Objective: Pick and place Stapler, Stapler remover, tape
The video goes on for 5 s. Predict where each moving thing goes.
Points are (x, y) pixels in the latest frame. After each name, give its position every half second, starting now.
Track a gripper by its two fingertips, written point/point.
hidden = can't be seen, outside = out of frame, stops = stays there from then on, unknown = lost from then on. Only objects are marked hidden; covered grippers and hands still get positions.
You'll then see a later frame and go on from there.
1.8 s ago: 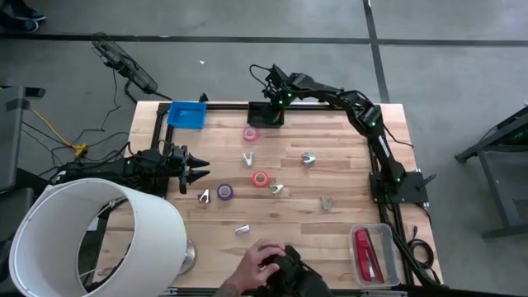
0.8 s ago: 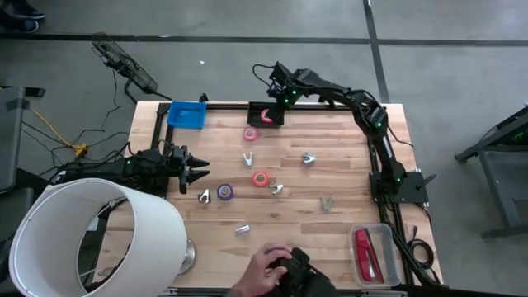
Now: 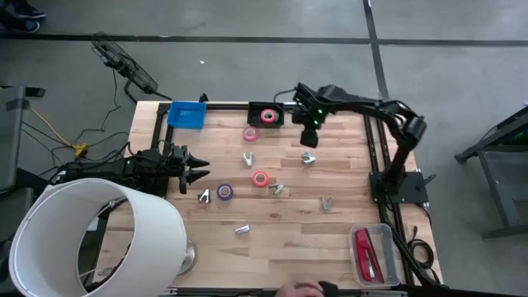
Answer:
grey metal staple remover: (327, 203) (327, 203) (327, 203) (327, 203) (327, 203) (325, 204) (323, 206) (320, 207) (317, 203) hidden (296, 154)
robot's right gripper: (303, 141)/(305, 132) (321, 160)/(329, 155) (327, 182)/(337, 180) (323, 197)/(337, 197) (319, 201)/(333, 202) (319, 200)/(329, 200) (321, 202)/(327, 202) (320, 201)/(324, 201) (313, 194)/(317, 193) (305, 171)/(308, 169) (292, 149)/(293, 145)

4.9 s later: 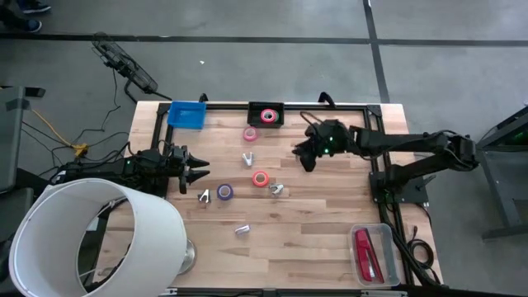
grey metal staple remover: (297, 155) (294, 148) (290, 137) (279, 127) (275, 132) (274, 135) (270, 135) (266, 135) (264, 136) stops
robot's left gripper: (209, 164)/(210, 172) (208, 155)/(209, 162) (207, 144)/(208, 150) (234, 137)/(237, 144) (260, 135)/(264, 143) (267, 132)/(270, 141) (267, 133)/(270, 141) (267, 133)/(270, 141) (267, 133)/(270, 140) (268, 135)/(270, 140) (266, 132)/(268, 136)
robot's right gripper: (293, 151)/(295, 148) (292, 146)/(293, 143) (287, 134)/(287, 130) (275, 124)/(276, 121) (273, 131)/(272, 127) (273, 134)/(271, 129) (268, 137)/(266, 133) (264, 133)/(263, 129) (262, 136)/(260, 131) (262, 137)/(260, 132) (263, 135)/(261, 123)

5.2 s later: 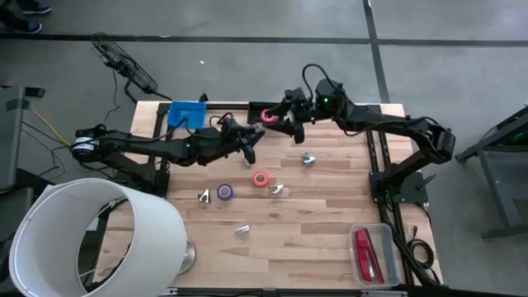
grey metal staple remover: (259, 127) hidden hidden hidden hidden hidden hidden hidden hidden (197, 119) (197, 119)
robot's left gripper: (260, 126)/(263, 129) (238, 109)/(242, 110) (216, 105)/(220, 105) (206, 109)/(210, 108) (195, 112)/(199, 110) (191, 112)/(195, 111) (190, 114)/(199, 110) (191, 113)/(200, 110) (191, 116)/(203, 111) (192, 112)/(203, 108) (201, 102)/(213, 101)
robot's right gripper: (267, 126)/(265, 114) (280, 108)/(281, 97) (284, 107)/(285, 97) (284, 108)/(286, 98) (284, 108)/(286, 98) (284, 107)/(286, 97) (284, 109)/(287, 99) (285, 109)/(287, 100) (285, 109)/(287, 100) (286, 107)/(291, 99) (299, 118)/(305, 109)

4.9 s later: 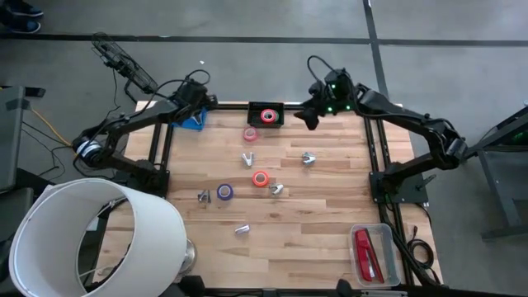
silver metal staple remover: (309, 158) (309, 158) (309, 158) (309, 158) (309, 158) (308, 159) (304, 157) (287, 145) (270, 110) (263, 102) (258, 103)
robot's left gripper: (197, 103)/(208, 101) (224, 102)/(234, 104) (238, 115)/(246, 120) (239, 117)/(247, 122) (239, 117)/(247, 122) (239, 117)/(247, 122) (239, 117)/(248, 122) (246, 119)/(253, 124) (257, 108)/(260, 115) (262, 105)/(263, 116) (262, 104)/(263, 115)
robot's right gripper: (294, 114)/(300, 105) (314, 131)/(317, 118) (317, 163)/(314, 150) (311, 164)/(309, 150) (306, 167)/(305, 154) (304, 167)/(303, 158) (304, 164)/(304, 160) (282, 150)/(283, 147) (263, 114)/(263, 110) (259, 101)/(259, 98) (254, 108)/(254, 104)

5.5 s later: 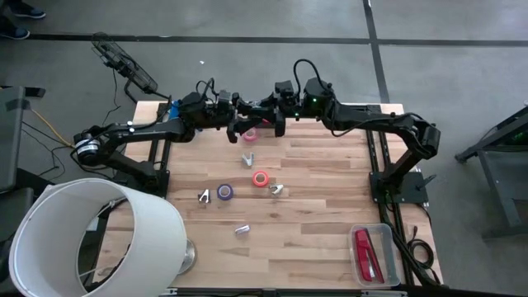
robot's right gripper: (250, 110)/(250, 106) (250, 109)/(251, 105) (250, 107)/(251, 103) (250, 109)/(250, 105) (250, 109)/(251, 105) (252, 105)/(252, 101) (251, 107)/(251, 103) (249, 113)/(249, 110) (249, 117)/(249, 113) (249, 118)/(250, 115) (251, 120)/(251, 112)

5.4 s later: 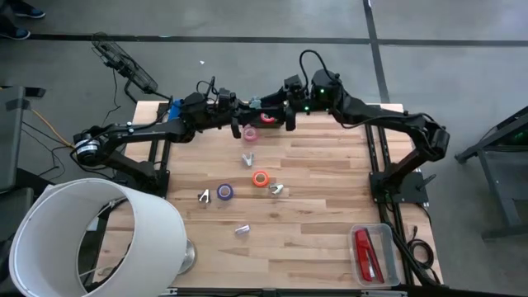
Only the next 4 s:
robot's left gripper: (262, 105)/(263, 108) (248, 101)/(250, 102) (221, 106)/(225, 105) (201, 106)/(205, 104) (198, 112)/(202, 111) (194, 117)/(197, 116) (190, 118)/(197, 115) (193, 113)/(200, 110) (197, 107)/(204, 104)
robot's right gripper: (260, 110)/(261, 101) (281, 97)/(284, 89) (291, 95)/(295, 87) (294, 92)/(298, 84) (294, 92)/(298, 84) (294, 93)/(298, 84) (294, 93)/(298, 85) (294, 95)/(299, 87) (295, 97)/(298, 88)

